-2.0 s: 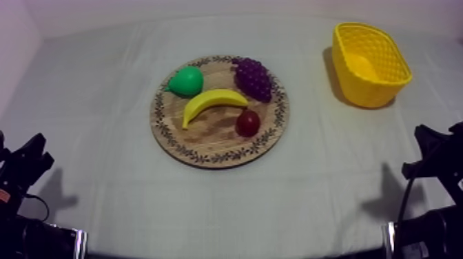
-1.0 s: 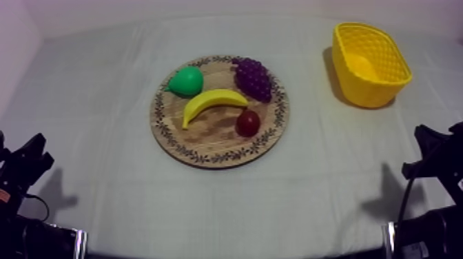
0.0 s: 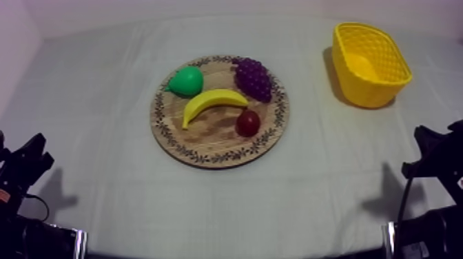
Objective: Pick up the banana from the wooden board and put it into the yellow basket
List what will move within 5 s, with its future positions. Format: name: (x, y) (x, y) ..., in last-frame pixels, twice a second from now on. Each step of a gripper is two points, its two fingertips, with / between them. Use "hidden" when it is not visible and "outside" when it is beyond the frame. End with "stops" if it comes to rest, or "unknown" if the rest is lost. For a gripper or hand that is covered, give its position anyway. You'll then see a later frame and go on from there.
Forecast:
robot's right gripper: (418, 130)/(419, 130) (433, 92)/(433, 92) (440, 12)/(440, 12) outside outside outside outside outside (284, 2)/(284, 1) outside (261, 12)/outside

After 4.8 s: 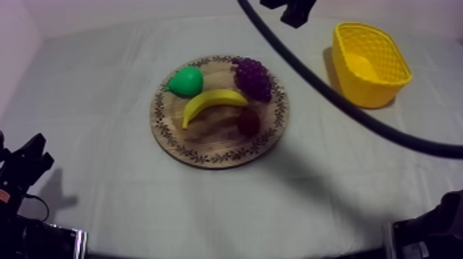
yellow banana: (212, 103) (212, 103) (212, 103) (212, 103) (214, 93) (219, 70) (224, 47) (328, 7) (389, 2) (392, 30) (384, 59)
robot's right gripper: (266, 5)/outside (251, 14)/outside (227, 57)/(231, 26) (213, 90)/(216, 63) (219, 109)/(220, 86) (216, 100)/(217, 88) (235, 54)/(238, 40) outside outside (388, 29)/(400, 29) (373, 58)/(390, 57)

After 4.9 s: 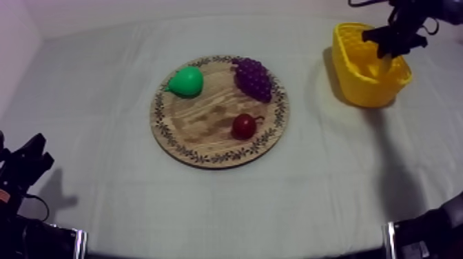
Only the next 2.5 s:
yellow banana: (386, 59) (379, 63) (372, 67) stops
robot's right gripper: (376, 55)/(389, 55) (375, 51)/(395, 50) (410, 29)/(411, 29) (431, 67)/(431, 67) (420, 125)/(421, 124) (424, 130)/(425, 130)

